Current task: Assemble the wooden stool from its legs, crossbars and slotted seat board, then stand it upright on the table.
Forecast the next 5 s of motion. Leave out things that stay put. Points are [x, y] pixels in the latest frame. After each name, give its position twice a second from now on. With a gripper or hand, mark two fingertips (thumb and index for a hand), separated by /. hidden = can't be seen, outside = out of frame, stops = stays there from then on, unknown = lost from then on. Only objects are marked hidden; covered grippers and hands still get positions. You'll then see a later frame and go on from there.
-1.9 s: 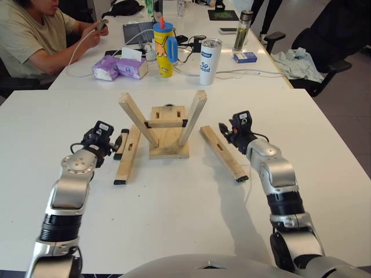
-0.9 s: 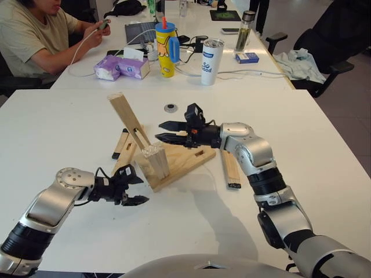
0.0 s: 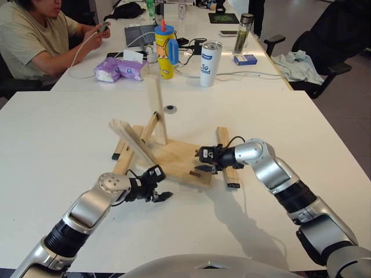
wooden stool seat board with attached leg frame: [162, 148] [183, 142] [184, 140] [184, 140] [184, 140] [184, 140] [184, 140] [184, 132] [184, 129] stops
short wooden crossbar with black ends: [121, 144] [121, 144] [121, 144] [121, 144] [121, 144] [121, 144] [120, 140] [112, 119] [143, 109] [181, 110] [195, 112]
left gripper: [164, 177]/[173, 194] [150, 151]/[162, 164] [119, 126]/[139, 133] [88, 138]/[108, 144] [101, 143]/[119, 148] [107, 146]/[121, 149] [110, 144]/[121, 147] [103, 126]/[114, 128] [134, 115]/[143, 120] [171, 115]/[179, 123] [184, 118]/[192, 126]
right gripper: [195, 167]/[195, 155] [176, 175]/[177, 163] [173, 167]/[177, 155] [177, 154]/[183, 144] [176, 157]/[181, 147] [178, 174]/[183, 162] [183, 195]/[186, 183] [190, 197]/[194, 187] [192, 146]/[198, 142] [197, 103]/[204, 103] [204, 92]/[211, 90]

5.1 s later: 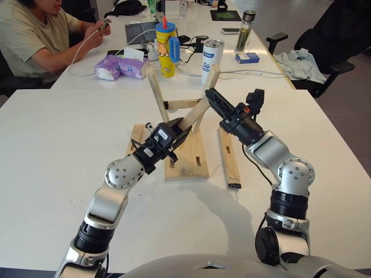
short wooden crossbar with black ends: [196, 112] [217, 122] [243, 129] [242, 138] [235, 138] [234, 138] [235, 138] [234, 138] stops
left gripper: [185, 118]/[192, 126] [167, 105]/[184, 116] [153, 101]/[172, 110] [155, 102]/[174, 112] [154, 101]/[172, 111] [152, 101]/[171, 110] [154, 101]/[172, 111] [153, 101]/[172, 110] [152, 100]/[171, 109] [149, 101]/[168, 109] [153, 103]/[171, 112]
right gripper: [205, 91]/[212, 89] [227, 103]/[234, 101] [252, 114]/[260, 111] [249, 122]/[256, 120] [237, 124]/[243, 121] [234, 128]/[242, 122] [240, 74]/[258, 72] [229, 91]/[245, 88] [225, 88]/[243, 82] [216, 164]/[230, 158] [223, 163]/[239, 158]

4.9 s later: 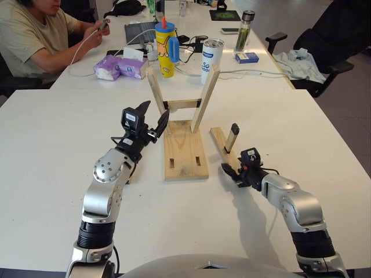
short wooden crossbar with black ends: [231, 138] [243, 118] [275, 49] [243, 71] [246, 85] [231, 97] [202, 109] [178, 121] [181, 129] [183, 137] [183, 139]
slotted wooden leg: [230, 157] [230, 135] [229, 59] [196, 98] [197, 116] [192, 132] [168, 132] [149, 133] [151, 137] [152, 141] [153, 142]
left gripper: [151, 100]/[169, 109] [162, 109]/[179, 117] [168, 98]/[181, 103] [176, 82]/[183, 84] [174, 90]/[184, 92] [172, 102]/[180, 104] [157, 108]/[165, 114] [147, 114]/[153, 124] [152, 123]/[156, 135] [156, 131]/[159, 145] [135, 150]/[142, 169]
right gripper: [221, 164]/[239, 158] [228, 145]/[241, 143] [229, 87]/[240, 88] [210, 125]/[219, 117] [215, 144]/[222, 132] [211, 155]/[216, 141] [202, 170]/[207, 153] [194, 183]/[199, 163] [191, 184]/[196, 164] [189, 184]/[194, 165] [186, 182]/[192, 164]

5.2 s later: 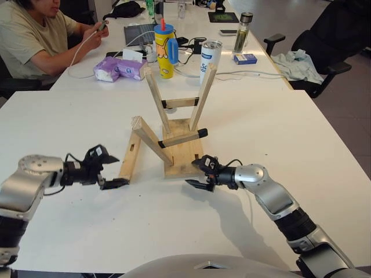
wooden stool seat board with attached leg frame: [181, 126] [177, 124] [176, 124] [175, 126] [174, 126] [175, 127] [179, 127] [181, 122] [184, 116] stops
short wooden crossbar with black ends: [183, 138] [176, 137] [175, 137] [177, 140] [173, 140] [171, 141] [167, 142] [169, 135] [172, 129] stops
slotted wooden leg: [152, 141] [145, 139] [144, 139] [147, 140] [143, 140] [141, 139] [137, 136] [140, 128] [143, 121] stops
slotted wooden leg: [130, 154] [129, 156] [129, 156] [129, 156] [129, 156] [123, 148] [88, 103] [80, 7] [174, 40] [220, 114] [215, 147]
smartphone with charging cable: [103, 26] [100, 27] [101, 29] [103, 35] [104, 35] [103, 35] [106, 30] [105, 26] [103, 24] stops
left gripper: [120, 160]/[130, 181] [100, 127]/[125, 130] [97, 79]/[131, 72] [71, 106]/[104, 102] [111, 159]/[133, 160] [114, 158]/[129, 159] [83, 120]/[98, 119] [73, 10]/[98, 6] [153, 56]/[172, 61] [181, 139]/[193, 152] [183, 161]/[192, 175]
right gripper: [185, 181]/[192, 163] [177, 177]/[186, 161] [175, 177]/[184, 161] [174, 179]/[183, 162] [171, 179]/[180, 163] [169, 180]/[178, 164] [165, 178]/[174, 162] [169, 171]/[179, 155] [192, 167]/[197, 153] [237, 144]/[230, 143] [245, 121]/[236, 125]
hand on the left: [101, 23]/[103, 31] [99, 24]/[100, 32] [99, 26]/[101, 34] [101, 33]/[103, 40] [102, 33]/[104, 40] [101, 32]/[103, 39] [104, 27]/[106, 34] [104, 23]/[105, 31] [102, 21]/[103, 29] stops
hand on the right: [103, 23]/[107, 27] [101, 24]/[105, 28] [101, 26]/[105, 30] [103, 32]/[107, 37] [104, 32]/[108, 37] [104, 32]/[108, 36] [107, 27]/[111, 31] [106, 23]/[110, 28] [104, 21]/[108, 25] stops

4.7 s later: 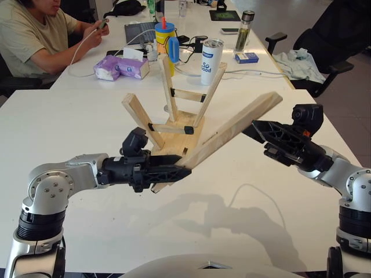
wooden stool seat board with attached leg frame: [184, 116] [184, 116] [184, 116] [184, 116] [184, 116] [183, 117] [181, 118] [178, 121] [178, 115] [178, 112] [178, 112]
short wooden crossbar with black ends: [172, 129] [172, 129] [172, 129] [172, 129] [172, 129] [172, 129] [170, 129] [167, 131] [165, 125] [165, 122] [165, 122]
slotted wooden leg: [217, 142] [214, 151] [216, 142] [214, 132] [209, 125] [204, 126] [197, 127] [193, 130] [191, 124] [190, 120] [190, 120]
smartphone with charging cable: [103, 24] [103, 24] [103, 24] [103, 24] [104, 24] [103, 25] [103, 29] [102, 34] [104, 33] [104, 30] [104, 30]
left gripper: [182, 158]/[192, 171] [183, 163]/[191, 177] [173, 155]/[182, 165] [171, 151]/[181, 161] [177, 152]/[187, 164] [177, 153]/[188, 164] [177, 154]/[189, 165] [179, 156]/[190, 168] [171, 149]/[183, 161] [163, 103]/[176, 119] [156, 78]/[172, 94]
right gripper: [252, 122]/[242, 131] [241, 120]/[231, 120] [231, 118]/[229, 115] [222, 114]/[224, 108] [212, 112]/[215, 103] [202, 117]/[206, 105] [192, 120]/[196, 107] [187, 125]/[191, 111] [184, 120]/[188, 107] [182, 116]/[187, 104] [183, 116]/[187, 103]
hand on the left: [101, 21]/[103, 30] [101, 21]/[103, 30] [101, 21]/[103, 29] [101, 21]/[103, 29] [102, 21]/[103, 30] [102, 22]/[103, 30] [100, 27]/[102, 35] [100, 32]/[102, 40] [102, 30]/[104, 37] [103, 27]/[104, 35] [103, 27]/[104, 34]
hand on the right: [103, 21]/[107, 25] [103, 21]/[107, 25] [103, 21]/[107, 25] [104, 21]/[108, 25] [104, 21]/[109, 25] [104, 22]/[109, 26] [103, 26]/[107, 31] [103, 32]/[107, 36] [104, 30]/[108, 34] [105, 27]/[109, 31] [105, 27]/[110, 31]

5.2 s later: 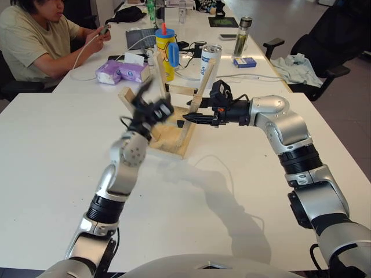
wooden stool seat board with attached leg frame: [178, 112] [177, 110] [177, 107] [179, 104] [178, 104] [176, 104] [176, 102] [177, 101] [180, 98] stops
short wooden crossbar with black ends: [165, 122] [164, 120] [167, 117] [176, 115] [175, 115] [173, 115] [172, 113] [175, 112] [170, 108] [141, 99] [139, 97]
slotted wooden leg: [139, 115] [139, 113] [141, 112] [150, 111] [149, 112] [147, 112] [147, 109] [150, 109] [146, 103] [147, 104] [143, 103]
slotted wooden leg: [190, 120] [190, 118] [193, 115] [204, 110] [202, 110] [200, 111] [199, 108] [202, 107] [193, 108] [131, 84] [132, 82]
left gripper: [153, 80]/[170, 96] [125, 62]/[152, 73] [96, 51]/[130, 58] [75, 70]/[103, 73] [99, 101]/[122, 104] [106, 106]/[128, 109] [111, 108]/[133, 111] [101, 102]/[124, 102] [123, 108]/[143, 111] [117, 115]/[139, 120] [123, 115]/[144, 122]
right gripper: [183, 116]/[187, 103] [182, 116]/[188, 99] [184, 110]/[193, 89] [195, 85]/[207, 64] outside [223, 0]/[243, 0] [195, 43]/[215, 39] [230, 49]/[250, 52] [204, 94]/[224, 92] [201, 119]/[218, 114] [200, 111]/[216, 106]

